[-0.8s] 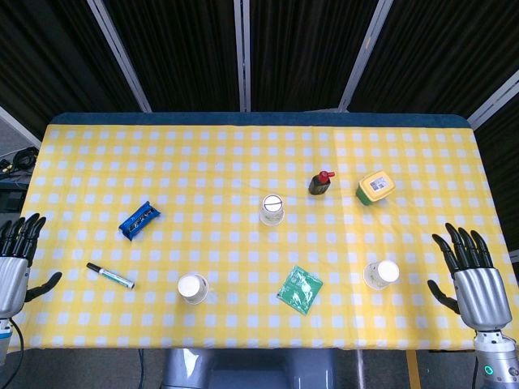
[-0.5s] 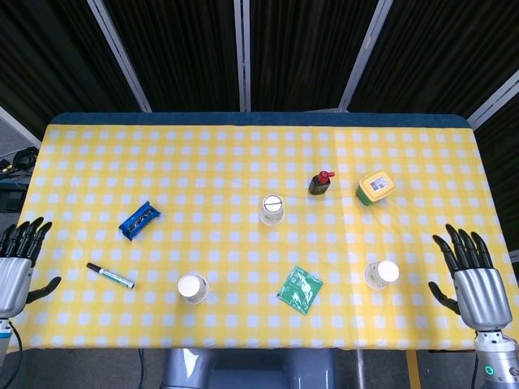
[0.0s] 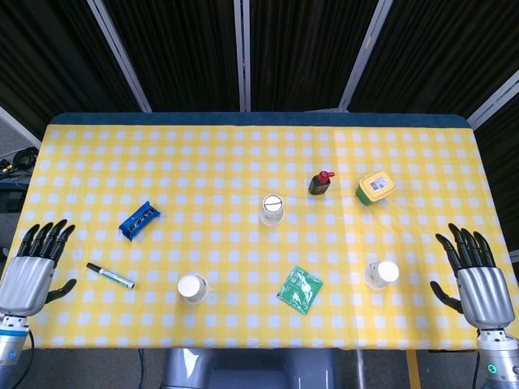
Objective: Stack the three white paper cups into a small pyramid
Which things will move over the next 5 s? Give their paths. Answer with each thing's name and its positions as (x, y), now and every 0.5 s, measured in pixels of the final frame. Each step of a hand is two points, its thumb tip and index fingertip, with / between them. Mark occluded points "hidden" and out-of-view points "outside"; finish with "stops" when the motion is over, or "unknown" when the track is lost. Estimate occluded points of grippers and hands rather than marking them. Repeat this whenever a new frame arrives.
white paper cup: (193, 288) (193, 288) (194, 288) (197, 283) (204, 261) (224, 221) (239, 215) (249, 212) stops
left robot hand: (75, 280)/(75, 225) (132, 288)/(149, 255) (165, 289)/(180, 263) (189, 287)/(204, 265) (192, 267)/(209, 242) (212, 228)/(232, 199) (229, 221)/(249, 193) (237, 218)/(260, 184) (211, 222)/(236, 176) (147, 235)/(161, 182) (123, 243)/(131, 187)
right robot hand: (431, 281)/(436, 234) (434, 280)/(440, 233) (437, 279)/(445, 232) (441, 277)/(450, 230) (448, 274)/(459, 227) (465, 264)/(481, 218) (467, 264)/(484, 218) (468, 264)/(485, 219) (461, 269)/(475, 223) (438, 275)/(444, 232) (409, 278)/(409, 238)

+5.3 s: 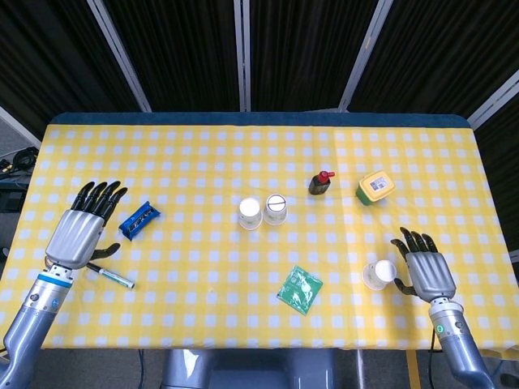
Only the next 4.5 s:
white paper cup: (379, 274) (379, 274) (379, 274) (365, 261) (332, 229) (292, 211) (269, 201) stops
left robot hand: (119, 245)/(126, 188) (117, 246)/(123, 189) (114, 246)/(120, 188) (114, 245)/(119, 187) (112, 242)/(115, 184) (109, 238)/(110, 179) (107, 236)/(108, 176) (106, 235)/(105, 175) (102, 238)/(101, 179) (98, 249)/(99, 192)
right robot hand: (395, 279)/(392, 241) (399, 290)/(394, 241) (391, 289)/(387, 250) (372, 270)/(369, 242) (341, 239)/(335, 211) (301, 220)/(294, 192) (278, 208)/(269, 181) (272, 209)/(261, 178) (299, 222)/(288, 183) (375, 252)/(372, 206)

